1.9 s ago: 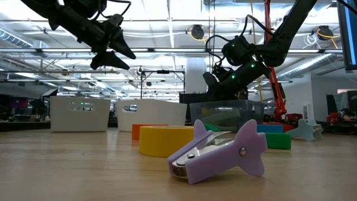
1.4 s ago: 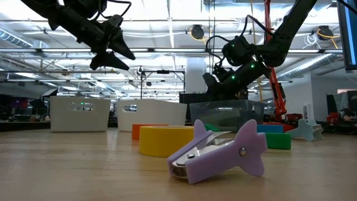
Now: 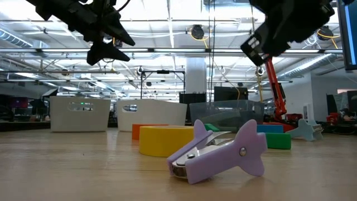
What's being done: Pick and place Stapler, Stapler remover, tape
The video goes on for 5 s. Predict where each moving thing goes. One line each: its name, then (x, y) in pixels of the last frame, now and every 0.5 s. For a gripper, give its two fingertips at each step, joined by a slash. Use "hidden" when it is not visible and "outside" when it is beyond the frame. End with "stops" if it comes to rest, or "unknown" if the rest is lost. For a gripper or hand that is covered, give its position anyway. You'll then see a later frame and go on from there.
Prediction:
green mini stapler: (276, 141) (276, 141) (276, 141) (276, 141) (276, 141) (277, 142) (261, 124) (245, 107) (228, 89) (216, 79) (231, 103)
robot's left gripper: (130, 59)/(134, 45) (127, 53)/(129, 39) (106, 51)/(104, 34) (103, 52)/(100, 35) (103, 54)/(99, 38) (101, 57)/(97, 42) (101, 57)/(97, 42) (101, 57)/(97, 42) (102, 56)/(97, 42) (104, 51)/(100, 35) (106, 53)/(105, 39)
robot's right gripper: (267, 38)/(259, 45) (274, 68)/(260, 84) (269, 77)/(258, 93) (260, 87)/(253, 101) (268, 120)/(263, 132) (266, 126)/(262, 137) (265, 135)/(264, 139) (260, 130)/(259, 133) (225, 75)/(226, 79) (216, 77)/(218, 78) (236, 98)/(238, 100)

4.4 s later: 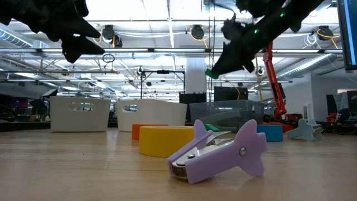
green mini stapler: (213, 74) (230, 102) (233, 106) (235, 111) (237, 116) (236, 118) stops
robot's left gripper: (104, 51)/(100, 36) (106, 53)/(105, 38) (106, 54)/(106, 39) (106, 54)/(106, 39) (106, 54)/(106, 39) (106, 54)/(106, 39) (106, 54)/(106, 39) (106, 54)/(106, 39) (106, 55)/(105, 42) stops
robot's right gripper: (214, 71)/(215, 72) (233, 97)/(235, 98) (245, 102)/(245, 103) (245, 102)/(245, 103) (246, 99)/(245, 101) (237, 83)/(237, 85) (221, 42)/(220, 50) (201, 53)/(201, 61) (198, 87)/(201, 94) (192, 85)/(196, 92) (189, 82)/(193, 89)

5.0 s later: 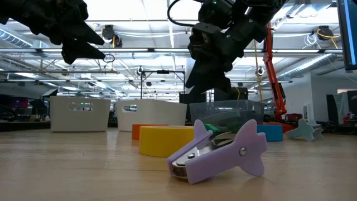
robot's right gripper: (189, 82)/(193, 89) (185, 66)/(187, 75) (190, 68)/(194, 75) (203, 103)/(208, 107) (199, 101)/(204, 105) (201, 103)/(206, 107) (201, 103)/(207, 107) (201, 103)/(207, 107) (196, 100)/(206, 107) (209, 114)/(218, 118) (205, 114)/(214, 119)

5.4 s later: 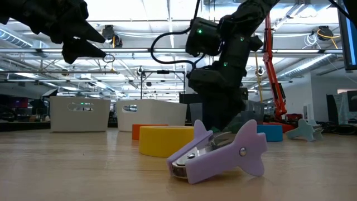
small green stapler: (211, 131) (210, 127) (202, 104) (204, 66) (223, 87) (242, 103) (245, 107) (244, 109) (244, 113) (244, 118) (244, 120)
robot's right gripper: (206, 127)/(215, 131) (207, 129)/(213, 132) (198, 99)/(200, 102) (205, 60)/(208, 62) (217, 85)/(219, 86) (241, 95)/(241, 94) (249, 104)/(248, 103) (247, 103)/(245, 103) (248, 103)/(244, 103) (245, 97)/(241, 95) (246, 67)/(244, 67)

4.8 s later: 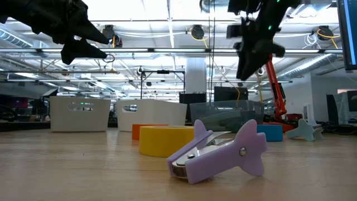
light blue staple remover: (305, 131) (305, 131) (305, 131) (305, 131) (305, 131) (305, 131) (305, 131) (303, 126) (279, 94) (232, 46) (192, 18)
robot's left gripper: (107, 55)/(109, 42) (107, 55)/(109, 42) (107, 55)/(109, 42) (107, 55)/(109, 42) (107, 55)/(109, 42) (107, 55)/(109, 42) (107, 55)/(109, 42) (107, 55)/(109, 42) (109, 52)/(111, 38) (112, 45)/(114, 29) (129, 29)/(128, 7)
robot's right gripper: (242, 79)/(239, 77) (267, 61)/(267, 66) (299, 80)/(302, 84) (304, 109)/(307, 114) (308, 119)/(311, 123) (302, 118)/(305, 123) (306, 120)/(307, 122) (306, 120)/(306, 120) (298, 99)/(298, 99) (234, 32)/(234, 32) (200, 24)/(200, 24)

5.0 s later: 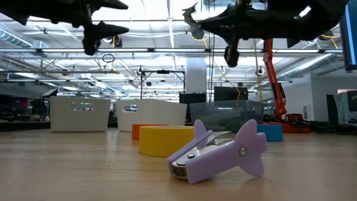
light blue staple remover: (192, 18) (174, 10) (170, 8) (170, 8) (170, 8) (171, 8) (170, 11) (164, 31) (141, 53) (108, 72) (104, 75)
robot's left gripper: (129, 29)/(128, 7) (151, 15)/outside (165, 6)/outside (165, 8)/outside (165, 3)/outside outside outside (165, 11)/(165, 11) (137, 55)/(137, 55) (105, 68)/(105, 68) (96, 71)/(96, 71)
robot's right gripper: (200, 24)/(200, 24) (181, 14)/(181, 14) (180, 13)/(180, 13) (180, 15)/(180, 15) (180, 15)/(180, 15) (180, 15)/(180, 15) (180, 10)/(180, 17) outside/(182, 12) (193, 7)/(189, 24) (193, 22)/(190, 37) (211, 43)/(211, 54)

